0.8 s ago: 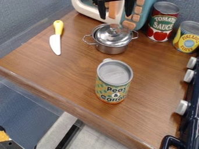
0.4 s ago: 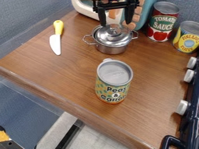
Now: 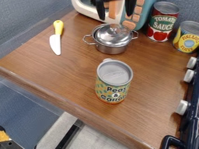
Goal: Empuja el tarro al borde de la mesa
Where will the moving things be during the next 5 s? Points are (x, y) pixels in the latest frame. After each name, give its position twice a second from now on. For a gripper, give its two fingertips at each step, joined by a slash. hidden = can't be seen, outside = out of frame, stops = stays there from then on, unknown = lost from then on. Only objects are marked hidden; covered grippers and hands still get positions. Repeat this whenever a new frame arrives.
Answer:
peas and carrots can: (113, 82) (113, 82) (113, 82) (113, 82) (111, 78) (106, 70) (101, 62) (101, 62) (101, 62) (96, 59) (91, 56)
black robot gripper: (102, 20)/(129, 16) (104, 47)/(131, 37) (113, 69)/(138, 55) (123, 90)/(146, 72) (123, 96)/(143, 77) (107, 80)/(123, 61) (91, 63)/(104, 44) (89, 60)/(102, 41) (106, 62)/(122, 39) (104, 64)/(117, 43) (102, 66)/(113, 48)

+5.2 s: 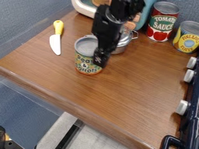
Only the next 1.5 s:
peas and carrots can: (89, 55) (67, 53) (46, 53) (37, 53)
black robot gripper: (101, 67)/(111, 50) (78, 64)/(88, 46) (59, 62)/(69, 45) (54, 56)/(64, 39)

